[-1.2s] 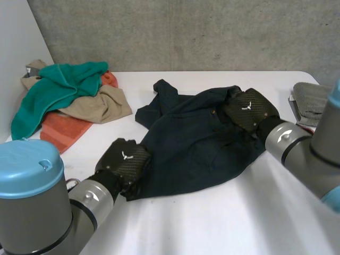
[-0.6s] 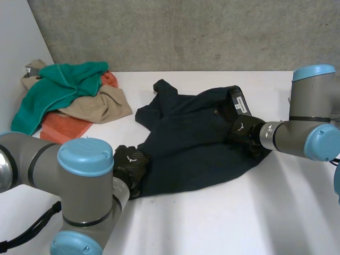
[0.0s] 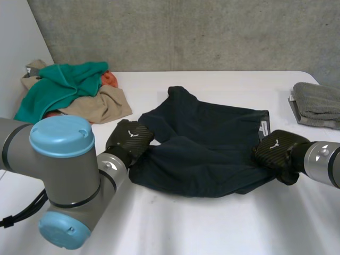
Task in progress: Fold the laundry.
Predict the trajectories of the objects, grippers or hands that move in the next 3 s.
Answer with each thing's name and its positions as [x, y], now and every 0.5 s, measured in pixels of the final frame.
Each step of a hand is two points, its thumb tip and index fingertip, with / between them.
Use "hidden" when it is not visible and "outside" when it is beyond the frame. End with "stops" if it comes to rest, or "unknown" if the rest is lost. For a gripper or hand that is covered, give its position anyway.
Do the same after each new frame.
dark navy shorts: [201, 148] [185, 24] [173, 103] [177, 121] [179, 121] [180, 119] [186, 161]
left black gloved robot hand: [148, 146]/[148, 132] outside [126, 108]/[124, 91] [122, 143]/[123, 131] [129, 140]/[129, 128] [131, 129]/[132, 117] [118, 196]/[117, 181]
right black gloved robot hand: [255, 160]/[254, 151] outside [219, 115]/[218, 102] [225, 140]/[223, 130] [225, 142]/[223, 132] [226, 140]/[224, 130] [246, 178]/[246, 169]

